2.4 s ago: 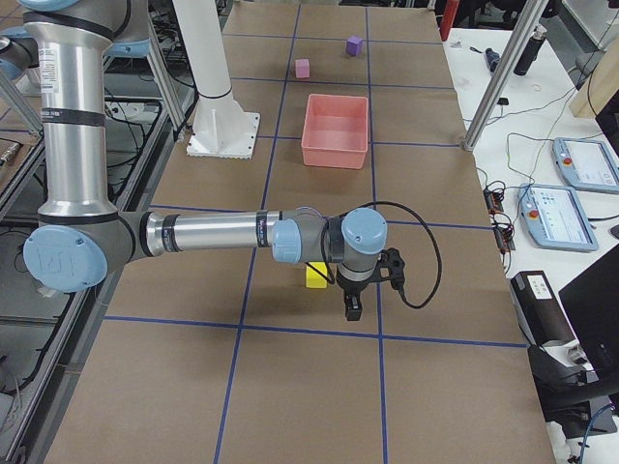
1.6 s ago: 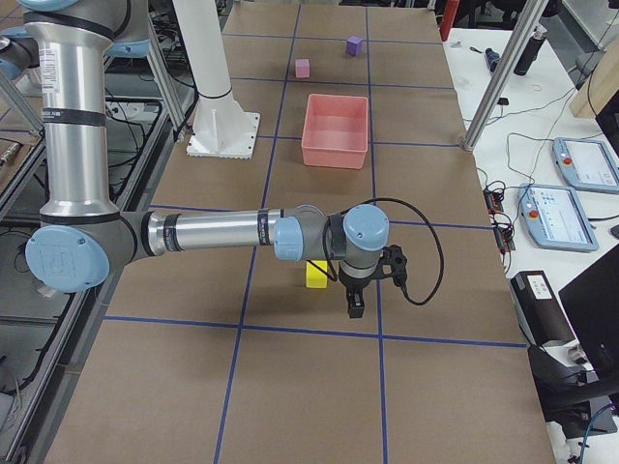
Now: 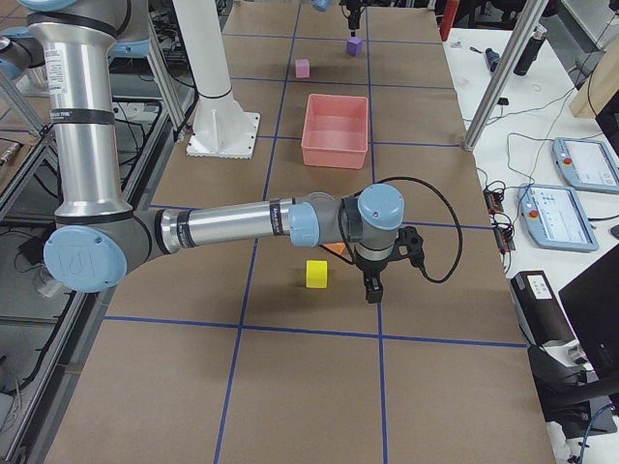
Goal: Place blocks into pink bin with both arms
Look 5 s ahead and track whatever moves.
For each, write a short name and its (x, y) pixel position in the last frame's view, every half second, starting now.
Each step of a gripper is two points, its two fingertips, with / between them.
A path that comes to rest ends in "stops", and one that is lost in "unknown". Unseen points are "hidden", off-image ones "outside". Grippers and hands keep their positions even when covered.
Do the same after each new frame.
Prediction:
purple block: (354, 45) (354, 45) (354, 46) (354, 46) (356, 38) (352, 47) (345, 63) (337, 80) (334, 91) (332, 99) (332, 100)
robot's left gripper: (356, 31)/(351, 38) (356, 35)/(352, 43) (355, 38)/(351, 46) (352, 42)/(348, 50) (353, 38)/(350, 42) (357, 28)/(358, 31) (350, 50)/(353, 51) (334, 77)/(338, 80) (326, 93)/(330, 97) (326, 99)/(330, 103) (326, 100)/(330, 104)
robot's right gripper: (363, 264)/(370, 297) (364, 264)/(370, 297) (364, 264)/(369, 297) (364, 263)/(370, 295) (367, 258)/(374, 290) (370, 255)/(377, 287) (370, 242)/(380, 271) (363, 223)/(377, 248) (350, 210)/(368, 231) (342, 209)/(361, 228) (338, 217)/(357, 235)

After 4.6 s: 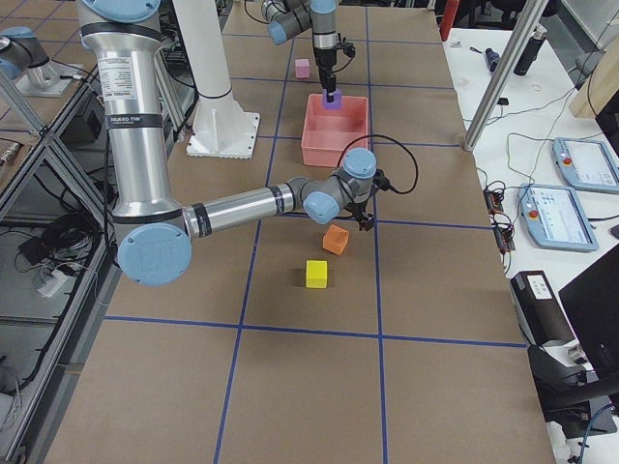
purple block: (332, 100) (332, 100) (332, 101) (332, 102) (332, 104) (330, 123) (334, 148) stops
orange block: (336, 240) (336, 241) (336, 243) (337, 244) (336, 244) (334, 243) (336, 234) (344, 214) (341, 180) (339, 146) (336, 113)
robot's left gripper: (326, 99)/(330, 103) (326, 100)/(330, 104) (326, 100)/(329, 105) (326, 101)/(330, 105) (326, 102)/(329, 107) (325, 101)/(329, 107) (325, 97)/(331, 104) (337, 85)/(340, 93) (341, 68)/(340, 77) (334, 48)/(332, 59) (327, 39)/(326, 50)
robot's right gripper: (342, 210)/(361, 228) (338, 218)/(357, 236) (334, 223)/(352, 241) (330, 228)/(348, 246) (328, 228)/(346, 246) (328, 233)/(341, 247) (332, 224)/(344, 238) (344, 198)/(353, 215) (353, 151)/(356, 169) (348, 114)/(349, 130) (335, 102)/(336, 116)

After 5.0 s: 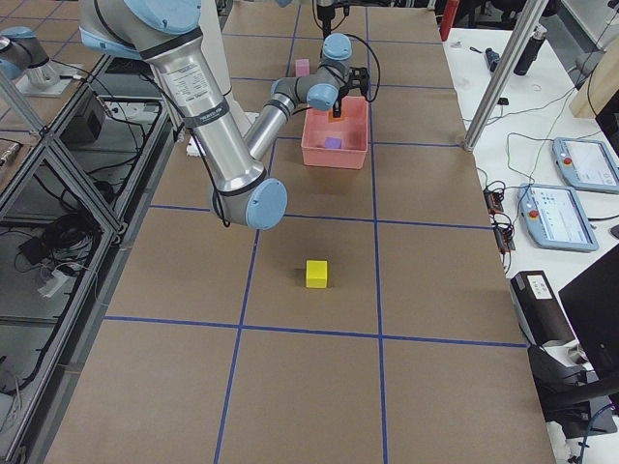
pink block: (302, 69) (302, 69) (302, 69) (302, 69) (302, 69) (302, 69) (302, 68) (307, 60) (312, 52) (325, 55) (335, 63)
robot's left gripper: (327, 39)/(326, 50) (323, 41)/(325, 52) (314, 48)/(315, 59) (307, 53)/(308, 64) (303, 58)/(303, 70) (302, 61)/(301, 72) (302, 65)/(301, 73) (303, 61)/(302, 67) (312, 46)/(313, 51) (326, 48)/(329, 50) (335, 61)/(339, 63)
robot's right gripper: (335, 102)/(336, 116) (332, 100)/(333, 114) (333, 105)/(334, 118) (333, 109)/(334, 122) (332, 110)/(333, 122) (332, 110)/(333, 123) (333, 108)/(334, 122) (334, 98)/(335, 116) (343, 97)/(343, 116) (352, 108)/(351, 128) (365, 140)/(367, 160)

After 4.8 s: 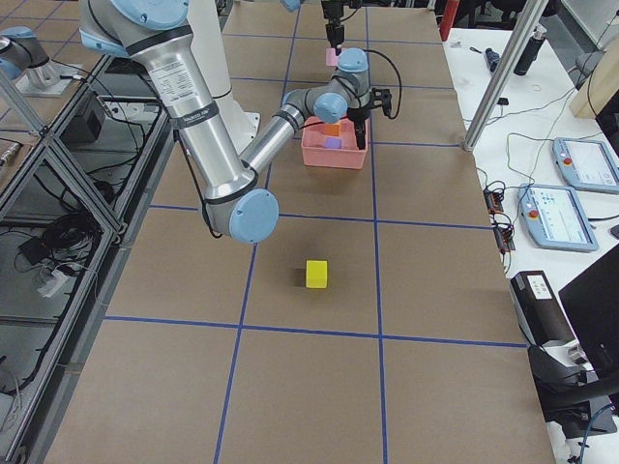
pink block: (334, 57) (339, 77) (340, 87) (341, 95) (341, 102) stops
robot's left gripper: (334, 56)/(338, 57) (337, 74)/(342, 76) (339, 92)/(343, 95) (339, 97)/(344, 101) stops
robot's right gripper: (361, 129)/(363, 149) (372, 164)/(373, 185) (373, 202)/(372, 226) (357, 230)/(358, 254) (344, 244)/(344, 269) (332, 248)/(332, 272) (324, 255)/(325, 279) (320, 258)/(321, 282) (316, 262)/(317, 286) stops

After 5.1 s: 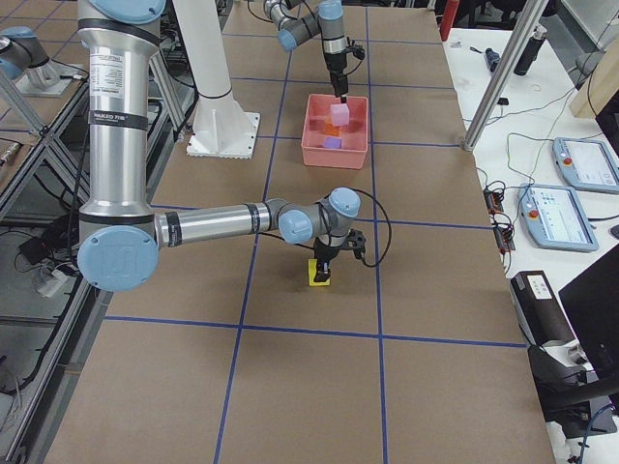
pink block: (339, 115) (343, 137) stops
yellow block: (319, 272) (329, 260) (348, 237) (355, 209) (346, 173) (338, 138) (330, 116) (324, 125) (318, 134) stops
robot's left gripper: (338, 99)/(343, 104) (338, 96)/(344, 102) (347, 82)/(351, 90) (355, 54)/(357, 62) (367, 22)/(366, 32) (371, 9)/(371, 19) (369, 5)/(370, 15) (366, 4)/(367, 14) (362, 4)/(363, 14) outside/(361, 10) outside
robot's right gripper: (315, 265)/(317, 281) (324, 255)/(326, 270) (352, 220)/(353, 236) (378, 156)/(378, 171) (361, 120)/(361, 133) (339, 112)/(338, 123) (327, 108)/(327, 119) (325, 105)/(325, 120) (337, 105)/(336, 123) (365, 140)/(367, 159) (377, 196)/(385, 220)

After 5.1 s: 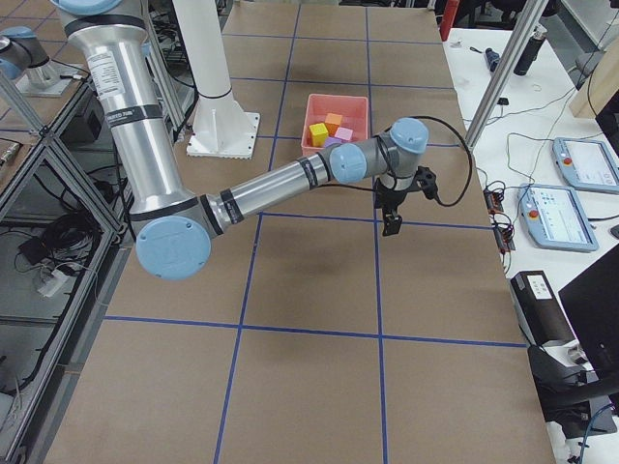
robot's right gripper: (377, 211)/(385, 236) (368, 261)/(374, 292) (367, 286)/(373, 319) (360, 302)/(365, 336) (362, 298)/(367, 333) stops

